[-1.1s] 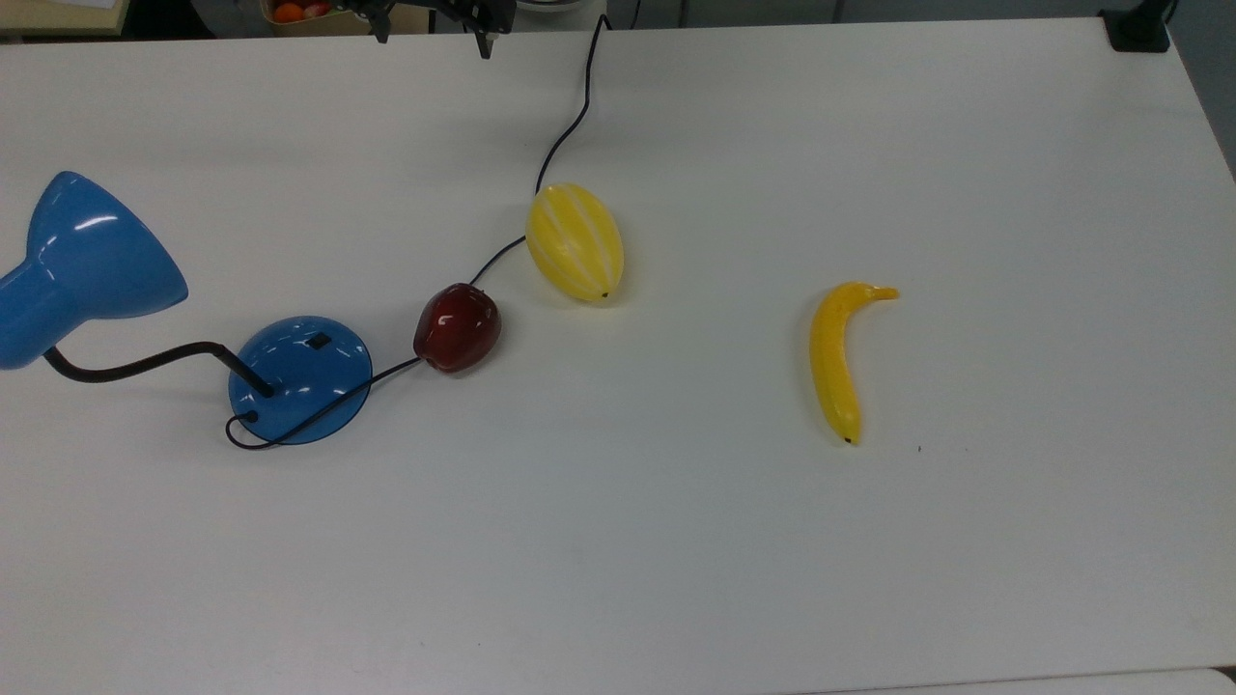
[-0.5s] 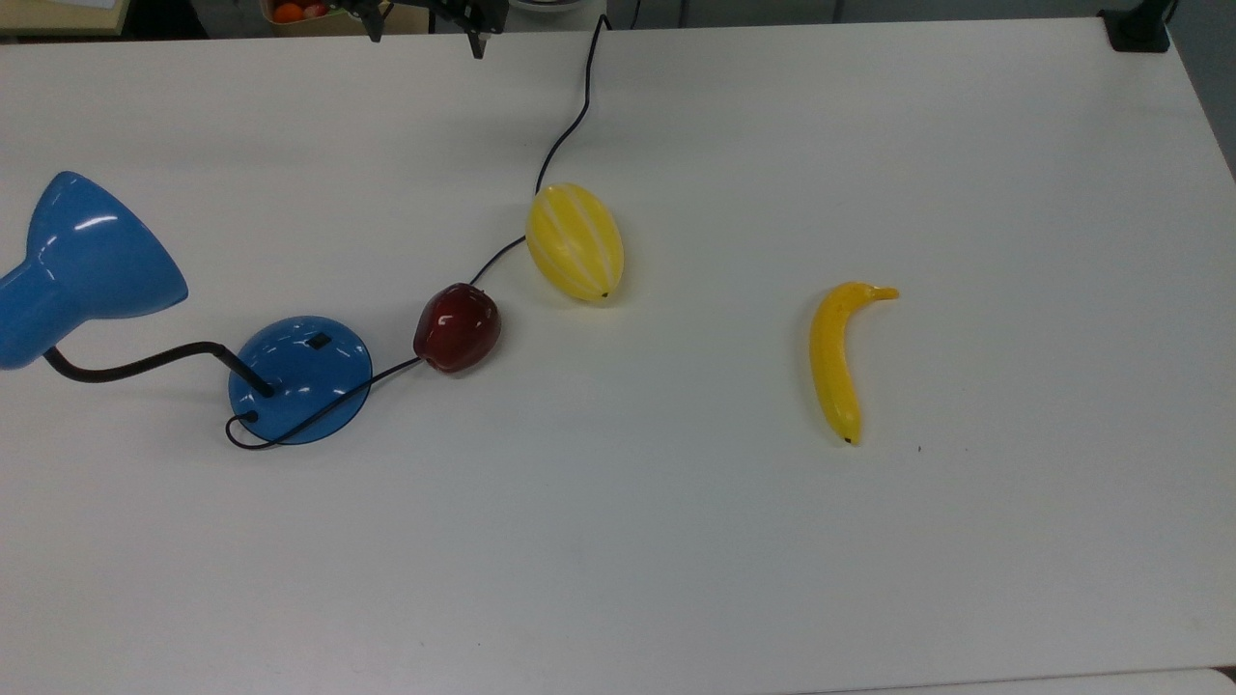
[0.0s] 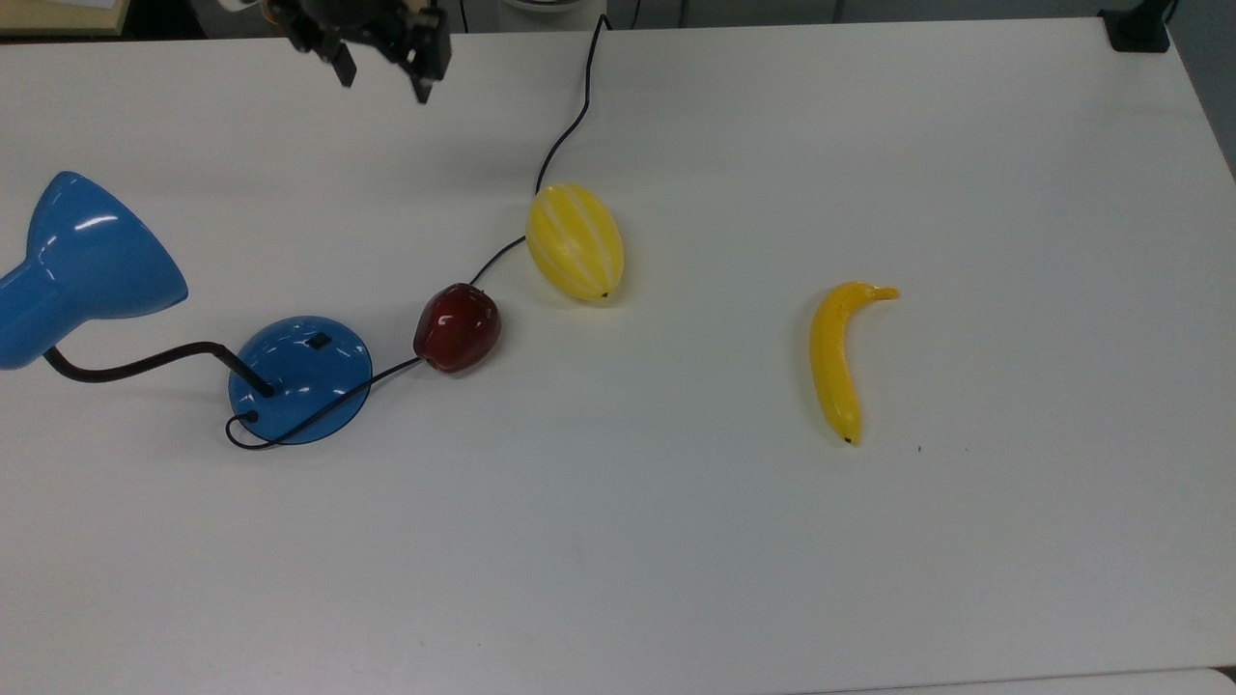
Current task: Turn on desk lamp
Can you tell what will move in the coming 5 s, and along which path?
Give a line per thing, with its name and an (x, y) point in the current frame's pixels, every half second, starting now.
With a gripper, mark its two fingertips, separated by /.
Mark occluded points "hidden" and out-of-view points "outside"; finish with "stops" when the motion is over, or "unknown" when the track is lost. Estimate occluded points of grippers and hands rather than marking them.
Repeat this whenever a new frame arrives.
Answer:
gripper: (351, 80)/(421, 95) (316, 175)/(317, 176) (269, 275)/(270, 276) (280, 299)/(280, 300) (303, 331)/(304, 331) (319, 341)/(320, 341) (322, 347)/(323, 348) (319, 355)/(320, 355) (312, 360)/(313, 360) (323, 312)/(324, 312) (392, 243)/(392, 243)

